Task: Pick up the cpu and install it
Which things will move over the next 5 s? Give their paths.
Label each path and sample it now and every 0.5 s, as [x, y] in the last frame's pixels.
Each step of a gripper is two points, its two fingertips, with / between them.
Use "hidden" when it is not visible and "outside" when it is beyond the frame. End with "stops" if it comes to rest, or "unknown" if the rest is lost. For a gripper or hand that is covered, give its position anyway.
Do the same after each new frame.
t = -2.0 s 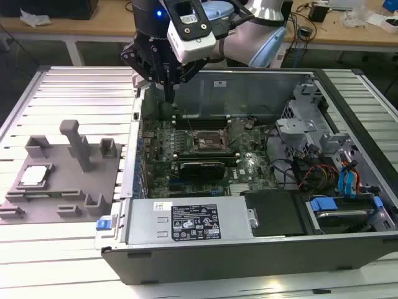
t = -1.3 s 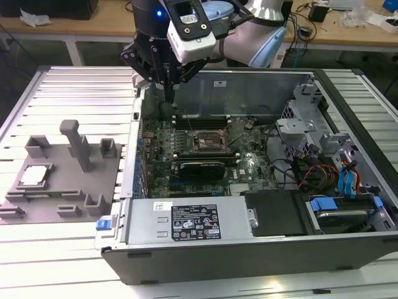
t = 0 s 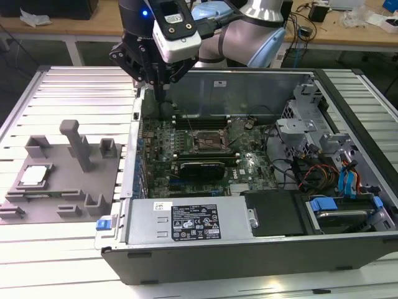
gripper: [161, 101]/[160, 101] [154, 101]/[153, 101] [147, 101]/[146, 101] [141, 101]/[141, 101] [137, 101]/[136, 101] [131, 101]/[130, 101] [125, 101]/[125, 101] [119, 101]/[118, 101] [113, 101]/[112, 101] [102, 101]/[102, 101] [93, 101]/[92, 101]

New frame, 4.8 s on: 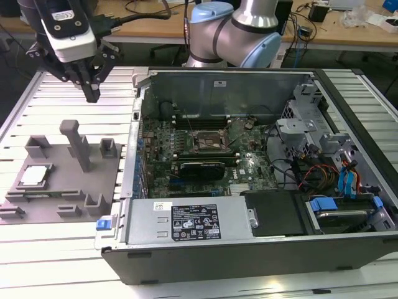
gripper: [95, 101]/[95, 101] [88, 101]/[88, 101] [80, 101]/[79, 101] [65, 103]/[65, 103] [58, 105]/[58, 105] [52, 109]/[52, 108] [45, 112]/[45, 112] [38, 115]/[38, 115] [32, 119]/[32, 119] [29, 125]/[28, 125] [26, 128]/[26, 128]

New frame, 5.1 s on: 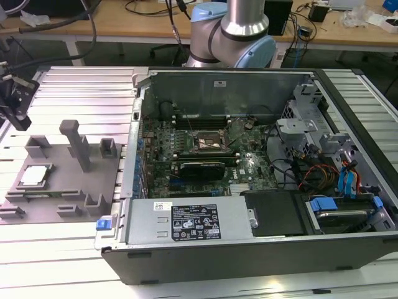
gripper: [26, 128]/[26, 128] [24, 130]/[24, 130] [24, 130]/[24, 130] [24, 130]/[24, 130] [24, 130]/[24, 130] [25, 131]/[24, 131] [23, 134]/[23, 134] [21, 135]/[21, 135] [19, 136]/[19, 136] [18, 138]/[17, 138] [17, 143]/[17, 143]

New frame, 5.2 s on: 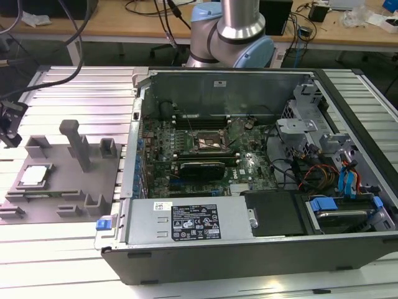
gripper: [17, 145]/[16, 145] [16, 150]/[16, 150] [18, 154]/[17, 154] [20, 158]/[19, 158] [22, 163]/[22, 163] [24, 167]/[24, 167] [27, 170]/[26, 170] [28, 171]/[28, 171] [30, 173]/[30, 173] [31, 173]/[30, 173] [36, 173]/[25, 173]

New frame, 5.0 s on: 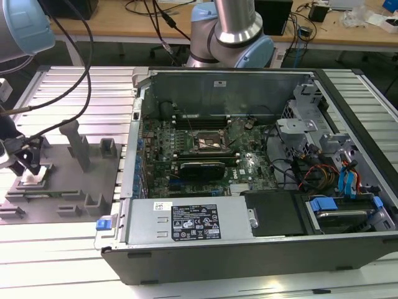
gripper: [36, 173]/[25, 173] [41, 172]/[19, 173] [44, 172]/[17, 174] [46, 174]/[19, 175] [48, 174]/[21, 176] stops

